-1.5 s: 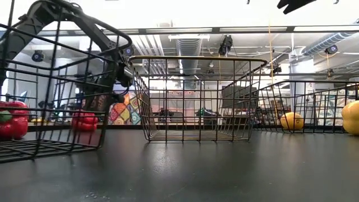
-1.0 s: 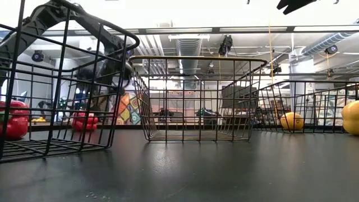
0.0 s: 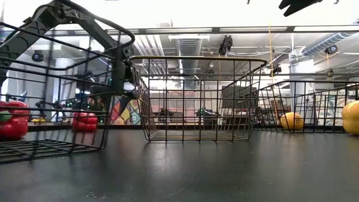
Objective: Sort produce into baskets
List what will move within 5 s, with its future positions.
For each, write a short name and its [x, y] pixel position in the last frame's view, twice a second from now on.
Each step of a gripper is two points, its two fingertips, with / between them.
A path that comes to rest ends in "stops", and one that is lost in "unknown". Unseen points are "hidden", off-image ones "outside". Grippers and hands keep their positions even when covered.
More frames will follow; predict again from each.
black wire basket: [53, 90] [43, 90] [33, 90] [24, 89] [17, 89] [13, 77] [11, 73] [12, 79] [14, 85] stops
orange: hidden hidden hidden hidden hidden hidden [75, 122] [75, 122] [76, 122] [121, 96] [165, 70]
left gripper: [91, 114]/[109, 117] [89, 113]/[106, 117] [87, 112]/[103, 117] [84, 112]/[99, 117] [77, 114]/[92, 119] [74, 115]/[90, 122] [71, 116]/[88, 124] [71, 116]/[86, 124] [71, 117]/[85, 124] [114, 93]/[127, 94] [157, 69]/[170, 63]
right gripper: [279, 8]/[284, 16] [280, 11]/[285, 18] [281, 14]/[287, 19] [285, 17]/[290, 22] [292, 21]/[296, 26] [296, 10]/[299, 18] [299, 3]/[300, 13] [301, 1]/[300, 10] [302, 0]/[301, 7] [303, 0]/[302, 8] [305, 0]/[304, 8]

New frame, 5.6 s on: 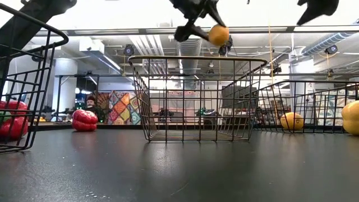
orange: [219, 35] [225, 49] [188, 83] [185, 106] [185, 114] [187, 117] [189, 121] stops
left gripper: [210, 40]/[225, 27] [215, 52]/[233, 43] [179, 82]/[192, 78] [176, 106]/[191, 105] [171, 101]/[185, 99] [165, 89]/[178, 86] [160, 77]/[172, 72] [155, 58]/[164, 51] [149, 38]/[156, 28] [144, 18]/[148, 6] [139, 19]/[142, 4]
right gripper: [298, 4]/[297, 25] [292, 1]/[306, 45] [263, 40]/[275, 53] [238, 32]/[251, 43] [228, 39]/[241, 49] [222, 50]/[235, 57] [216, 61]/[228, 66] [205, 79]/[220, 83] [192, 100]/[210, 101] [179, 120]/[201, 120] [182, 123]/[201, 121]

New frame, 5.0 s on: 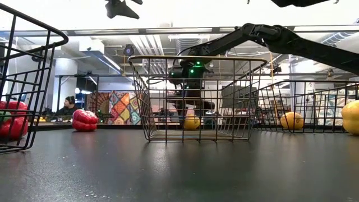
orange: [191, 122] [199, 88] [252, 63] [272, 84] [291, 106] [301, 119] [296, 120] stops
orange: [292, 122] [292, 122] [292, 122] [290, 120] [288, 119] [284, 119] [276, 120] [270, 121] stops
left gripper: [139, 19]/[142, 4] [139, 15]/[139, 2] [154, 3]/[147, 0] outside outside outside outside [132, 37]/[131, 21] [73, 58]/[68, 43] [15, 82]/[11, 72] [1, 85]/[0, 72]
right gripper: [182, 123]/[201, 121] [190, 90]/[208, 86] [243, 69]/[260, 59] [260, 88]/[280, 80] [277, 107]/[300, 101] [278, 107]/[302, 103] [254, 77]/[277, 78] [232, 50]/[254, 55] [220, 33]/[235, 42] stops

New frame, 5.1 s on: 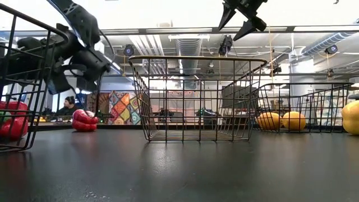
black wire basket: [17, 85] [17, 85] [17, 85] [17, 85] [17, 85] [17, 85] [17, 85] [20, 86] [25, 88] [30, 90] [34, 91]
yellow lemon: hidden hidden hidden hidden hidden [13, 112] [33, 116] [61, 119] [86, 120] [111, 120] [123, 120]
red bell pepper: [9, 121] [9, 121] [13, 120] [15, 120] [16, 120] [17, 120] [22, 120] [24, 120] [25, 120] stops
left gripper: [0, 84]/[0, 70] [0, 81]/[0, 65] [0, 98]/[0, 88] [0, 97]/[0, 89] [0, 90]/[0, 80] [22, 98]/[20, 92] [33, 104]/[29, 101] [47, 104]/[45, 101] [75, 104]/[75, 102] [103, 105]/[105, 103] [119, 105]/[121, 104]
right gripper: [219, 30]/[233, 41] [219, 31]/[233, 42] [219, 31]/[233, 42] [219, 31]/[233, 42] [219, 31]/[233, 42] [219, 31]/[233, 42] [219, 31]/[233, 42] [217, 34]/[232, 44] [213, 38]/[229, 49] [210, 43]/[227, 54] [202, 63]/[220, 71]

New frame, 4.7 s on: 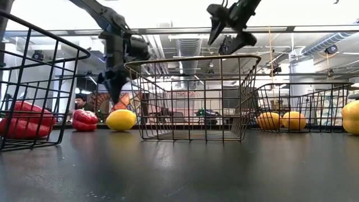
bronze wire basket: [193, 98] [193, 98] [189, 96] stops
yellow lemon: [121, 120] [124, 120] [128, 120] [141, 120] [146, 120] [141, 120] [138, 120] [139, 120] [140, 121] stops
left gripper: [114, 105]/[117, 104] [122, 106]/[124, 105] [124, 103]/[126, 102] [128, 100]/[131, 99] [130, 86]/[132, 84] [127, 61]/[130, 60] [122, 52]/[125, 51] [115, 67]/[117, 65] [107, 81]/[110, 80] [112, 85]/[114, 84] [112, 85]/[115, 84]
right gripper: [209, 45]/[225, 56] [198, 75]/[216, 82] [185, 81]/[202, 92] [177, 71]/[192, 85] [166, 72]/[183, 85] [152, 79]/[170, 92] [143, 87]/[161, 100] [141, 95]/[158, 107] [140, 104]/[155, 115] [141, 104]/[156, 115] [141, 111]/[156, 117]

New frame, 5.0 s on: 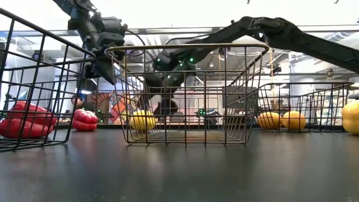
bronze wire basket: [187, 94] [182, 92] stops
yellow lemon: [142, 121] [143, 121] [142, 121] [148, 120] [139, 120] [145, 121] [147, 121] [149, 121] [151, 121] [146, 121] [145, 121]
left gripper: [112, 85]/[115, 84] [117, 84]/[120, 82] [118, 84]/[121, 83] [118, 85]/[121, 83] [117, 85]/[120, 84] [119, 84]/[122, 82] [119, 84]/[122, 82] [120, 83]/[123, 81] [121, 82]/[123, 81] [115, 72]/[117, 70] [109, 65]/[112, 62]
right gripper: [141, 111]/[156, 117] [143, 111]/[157, 118] [143, 108]/[153, 111] [154, 105]/[161, 111] [142, 102]/[147, 103] [148, 109]/[159, 113] [147, 106]/[157, 109] [146, 104]/[155, 105] [145, 101]/[153, 101] [141, 102]/[150, 104] [135, 102]/[145, 105]

